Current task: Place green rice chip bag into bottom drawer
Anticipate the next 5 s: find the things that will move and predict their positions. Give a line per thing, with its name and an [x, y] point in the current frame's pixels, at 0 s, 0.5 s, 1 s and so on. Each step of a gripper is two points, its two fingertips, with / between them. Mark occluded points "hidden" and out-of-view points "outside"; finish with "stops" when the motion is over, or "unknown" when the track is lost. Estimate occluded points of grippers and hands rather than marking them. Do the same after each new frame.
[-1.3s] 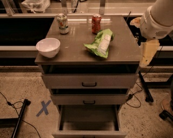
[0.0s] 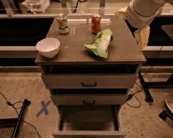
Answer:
green rice chip bag: [101, 44] [101, 44] [101, 44] [101, 44] [101, 44] [101, 44] [103, 45] [105, 41] [112, 34] [115, 29] [115, 31]
robot gripper: [114, 15]/[141, 49] [107, 21]/[139, 45] [104, 26]/[136, 46] [99, 30]/[131, 49] [93, 38]/[125, 50] [93, 41]/[116, 50] [96, 43]/[110, 48] [100, 39]/[110, 44] [105, 31]/[116, 38] [108, 27]/[118, 34] [107, 29]/[118, 37]

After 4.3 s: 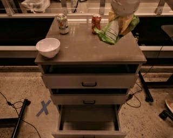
green rice chip bag: [117, 29] [114, 30] [116, 33] [128, 61] [135, 86] [133, 90] [128, 95] [115, 99] [113, 101] [113, 104] [113, 108]
robot gripper: [109, 27]/[120, 34] [107, 28]/[117, 35] [109, 32]/[119, 40] [121, 57]/[128, 67] [129, 79]/[133, 91] [127, 84]/[131, 96] [125, 91]/[129, 102] [114, 94]/[117, 105] [113, 97]/[115, 108] [113, 100]/[115, 111] [113, 104]/[114, 114]

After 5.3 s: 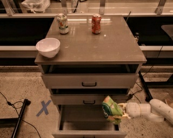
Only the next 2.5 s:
green rice chip bag: [113, 110] [112, 114] [110, 119] [108, 120] [107, 120] [105, 116]
robot gripper: [113, 107]/[114, 117] [112, 111]/[113, 120] [110, 116]/[111, 124] [108, 117]/[110, 126] [107, 118]/[108, 126] [107, 114]/[104, 128]

